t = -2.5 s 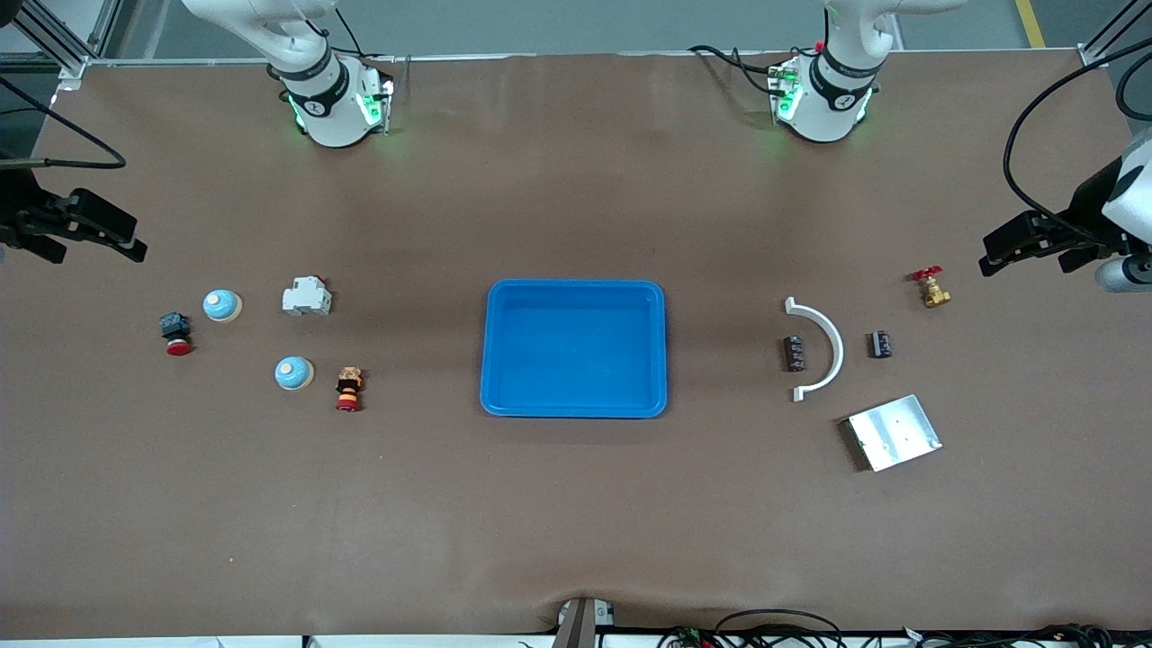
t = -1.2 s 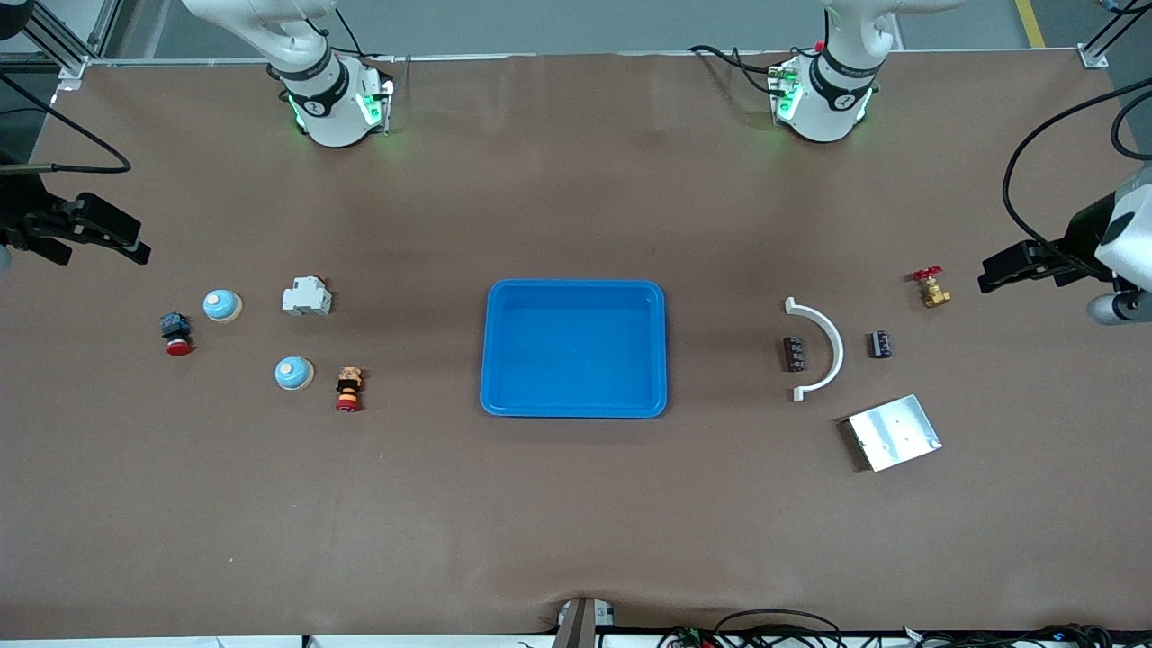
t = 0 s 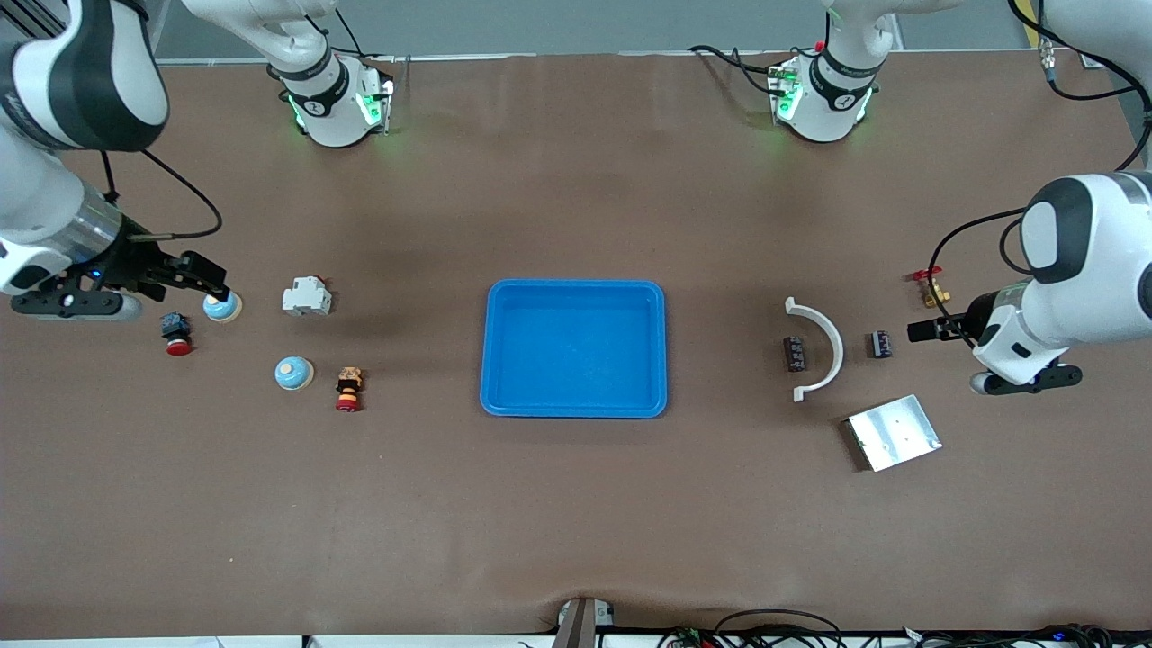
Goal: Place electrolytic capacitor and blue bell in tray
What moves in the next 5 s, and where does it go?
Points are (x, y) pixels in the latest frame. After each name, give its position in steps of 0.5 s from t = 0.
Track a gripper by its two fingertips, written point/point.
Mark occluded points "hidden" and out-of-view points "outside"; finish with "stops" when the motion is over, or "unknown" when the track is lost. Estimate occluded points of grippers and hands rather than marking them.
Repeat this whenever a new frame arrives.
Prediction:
blue bell: (293, 373) (293, 373) (293, 373) (293, 373) (293, 373) (293, 373) (293, 373) (293, 373) (297, 368) (303, 361) (309, 353)
black electrolytic capacitor: (880, 344) (880, 344) (880, 344) (880, 344) (880, 344) (881, 344) (886, 348) (867, 338) (811, 335) (737, 338) (664, 341)
robot's left gripper: (912, 335)/(966, 327) (887, 341)/(937, 334) (868, 346)/(914, 339) (858, 349)/(903, 343) (860, 352)/(893, 347) (870, 353)/(886, 351) (877, 359)/(893, 356) (869, 337)/(887, 333) (797, 331)/(815, 324) (708, 328)/(724, 319) (657, 335)/(672, 325)
robot's right gripper: (165, 296)/(224, 296) (201, 311)/(255, 312) (223, 331)/(273, 332) (238, 354)/(286, 357) (248, 368)/(294, 372) (261, 373)/(306, 376) (266, 374)/(311, 377) (271, 374)/(315, 376) (278, 376)/(311, 378) (282, 378)/(314, 380) (295, 361)/(326, 366)

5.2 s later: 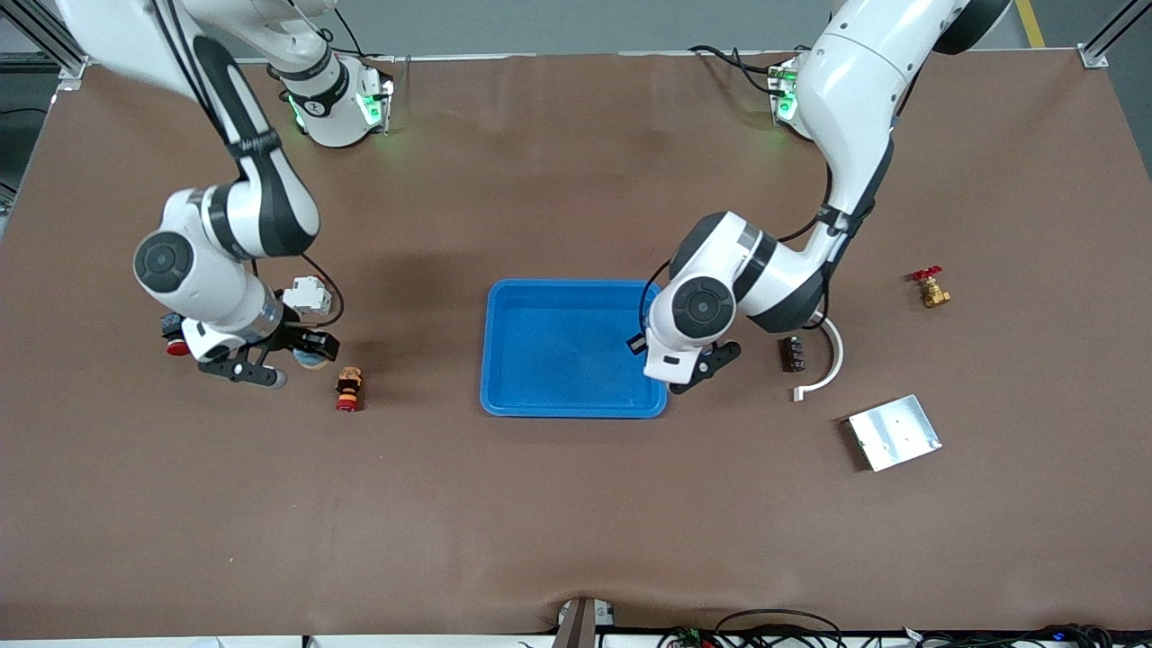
blue bell: (311, 351) (361, 316) (412, 312) (464, 313) (495, 324) (513, 329) (524, 331) (530, 330) stops
black electrolytic capacitor: (641, 342) (617, 336) (614, 334) (614, 333) (614, 333) hidden hidden (632, 315) stops
robot's left gripper: (647, 335)/(662, 325) (620, 330)/(634, 321) (620, 329)/(634, 320) (620, 326)/(634, 317) (620, 327)/(636, 317) (612, 327)/(653, 301) (662, 306)/(712, 280) (769, 293)/(829, 281) (843, 302)/(906, 299) (814, 338)/(871, 336) (790, 354)/(840, 352)
robot's right gripper: (300, 347)/(332, 354) (348, 308)/(379, 321) (411, 298)/(439, 315) (456, 301)/(480, 322) (482, 315)/(504, 337) (503, 318)/(525, 341) (512, 320)/(533, 343) (521, 318)/(542, 340) (525, 320)/(546, 341) stops

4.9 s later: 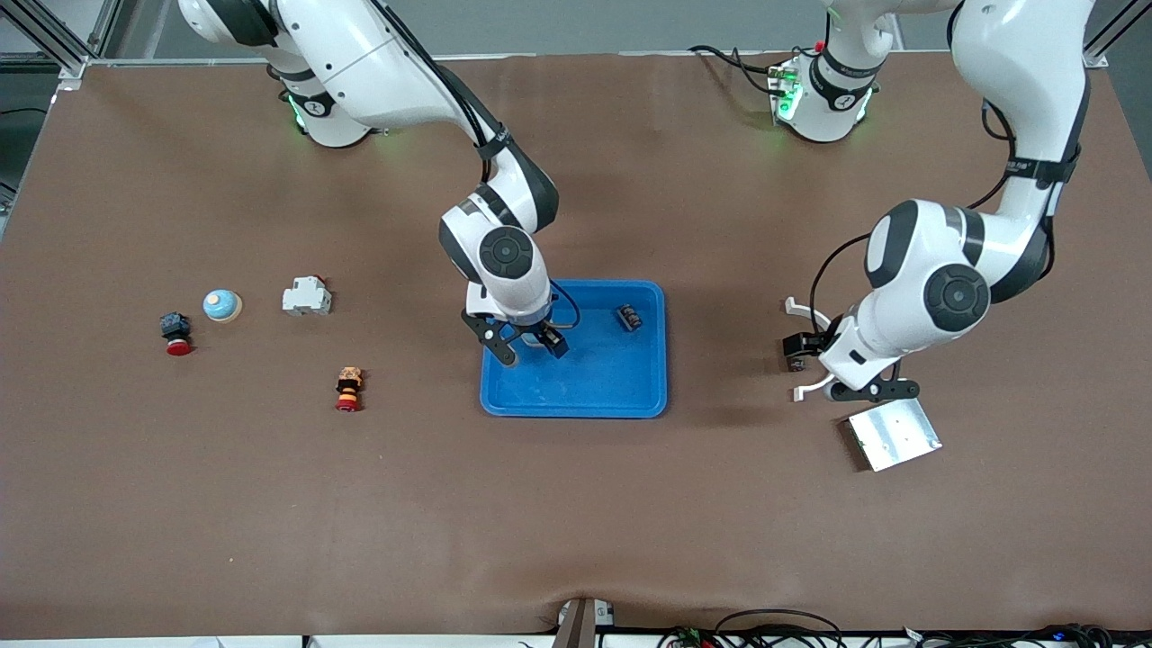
black electrolytic capacitor: (794, 353) (794, 353) (794, 353) (794, 353) (794, 353) (792, 355) (785, 363) (757, 375) (696, 377) (648, 372) (623, 368)
robot's left gripper: (792, 353)/(843, 351) (780, 353)/(827, 349) (774, 351)/(820, 347) (772, 349)/(816, 343) (766, 355)/(809, 347) (780, 355)/(796, 352) (780, 363)/(795, 359) (758, 380)/(773, 374) (692, 383)/(706, 374) (648, 374)/(661, 365) (624, 368)/(637, 360)
robot's right gripper: (522, 316)/(553, 348) (451, 310)/(491, 340) (357, 317)/(407, 340) (272, 328)/(326, 341) (206, 304)/(259, 308) (171, 299)/(224, 295) (144, 297)/(196, 293) (168, 302)/(215, 299) (176, 305)/(222, 302) (186, 304)/(230, 302) (194, 306)/(237, 305)

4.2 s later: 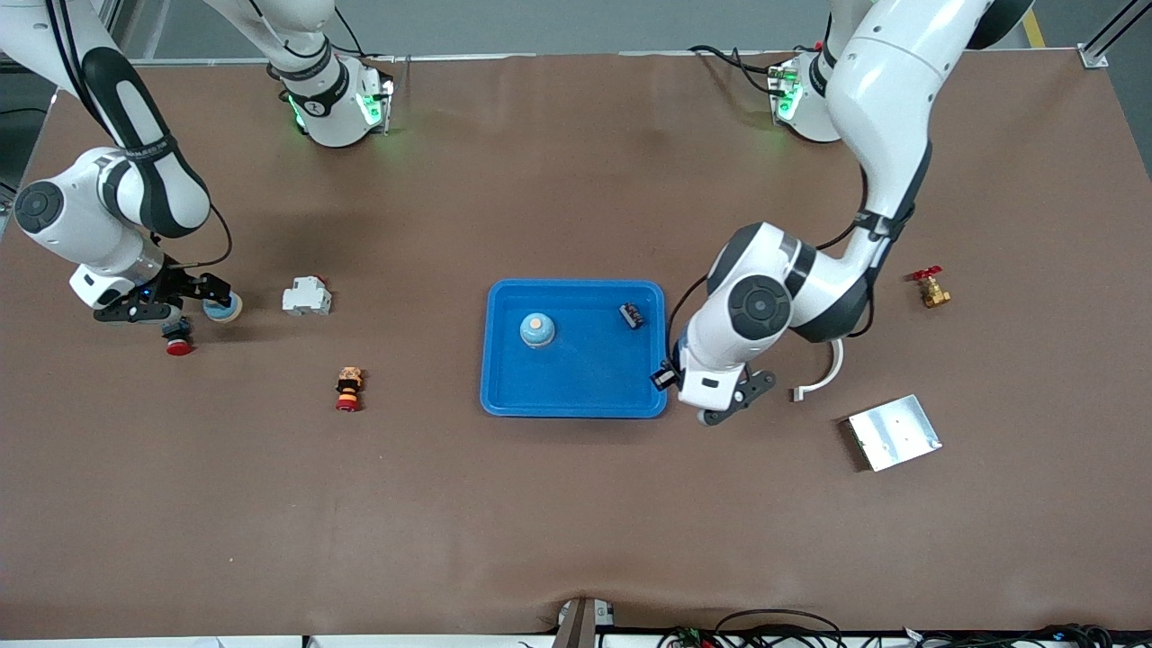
blue bell: (221, 304) (221, 304) (221, 304) (221, 304) (224, 306) (229, 311) (238, 316) (268, 323) (328, 326) (377, 337) (422, 352)
black electrolytic capacitor: (666, 376) (632, 369) (616, 367) (616, 367) (621, 369) stops
robot's left gripper: (666, 378)/(680, 369) (637, 370)/(650, 361) (618, 366)/(631, 358) (616, 370)/(629, 361) (602, 384)/(634, 364) (605, 388)/(648, 362) (712, 359)/(763, 331) (860, 317)/(921, 299) (975, 267)/(1037, 260) (973, 272)/(1035, 266) (973, 289)/(1032, 282)
robot's right gripper: (181, 305)/(226, 303) (191, 304)/(234, 303) (199, 308)/(242, 307) (205, 308)/(247, 307) (211, 309)/(241, 309) (222, 311)/(253, 313) (226, 316)/(259, 321) (253, 321)/(289, 331) (316, 322)/(350, 338) (367, 327)/(398, 347) (411, 343)/(440, 364)

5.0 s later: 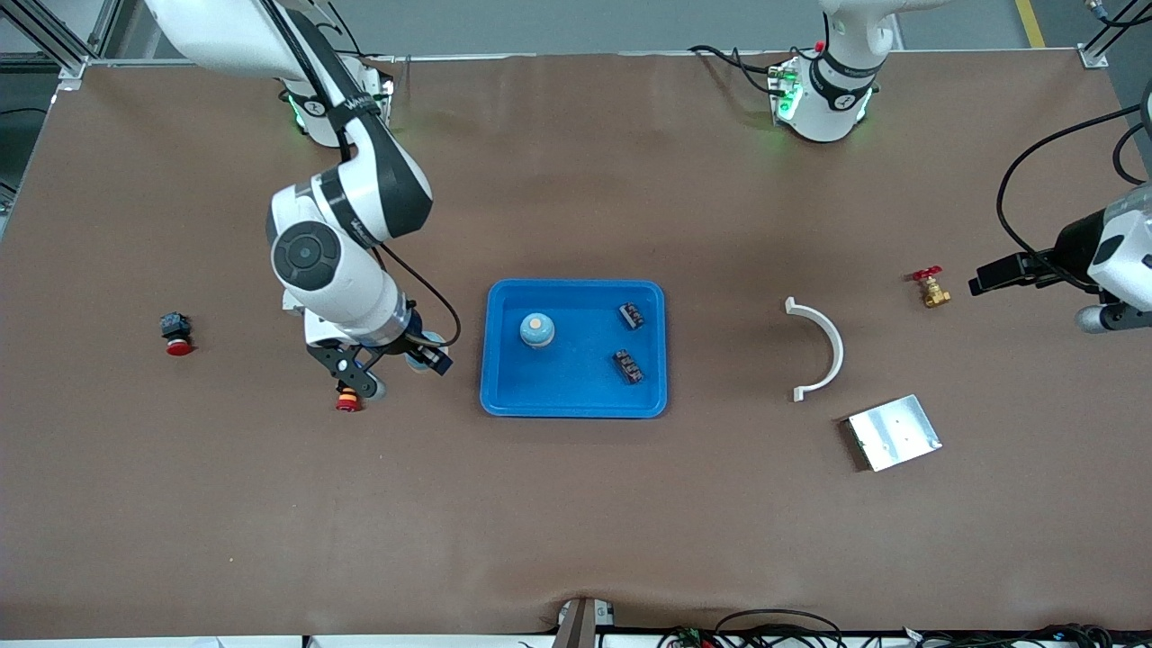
blue bell: (423, 353) (466, 362) (479, 369) (498, 370) (516, 370) (530, 371) stops
robot's left gripper: (974, 289)/(1032, 282) (977, 292)/(1037, 284) (965, 296)/(1025, 287) (961, 308)/(1025, 301) (996, 296)/(1064, 290) stops
robot's right gripper: (412, 343)/(441, 365) (457, 350)/(483, 372) (466, 358)/(491, 381) (488, 359)/(510, 383) (512, 356)/(534, 380) (520, 357)/(541, 381) (528, 356)/(548, 380) (528, 358)/(548, 382) (526, 360)/(547, 383) stops

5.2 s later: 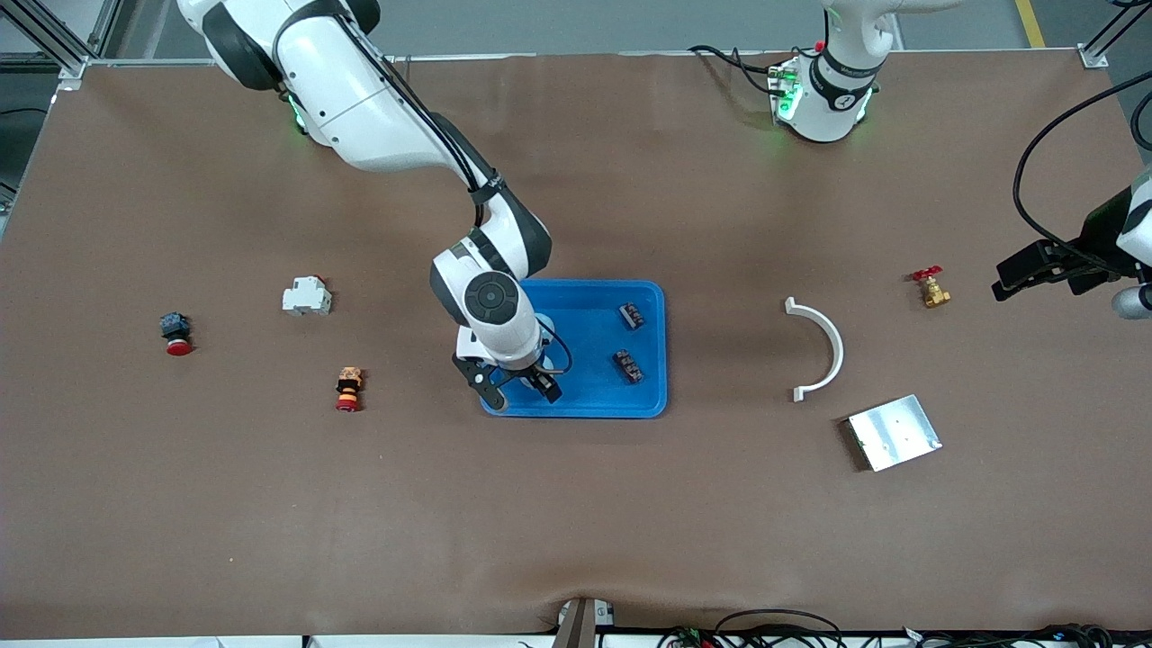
robot's right gripper: (518, 359)/(548, 392) (503, 360)/(534, 395) (480, 364)/(516, 396) (407, 368)/(450, 398) (286, 386)/(340, 403) (143, 360)/(205, 365) (120, 309)/(184, 313) (106, 277)/(174, 279) (74, 245)/(147, 246) stops

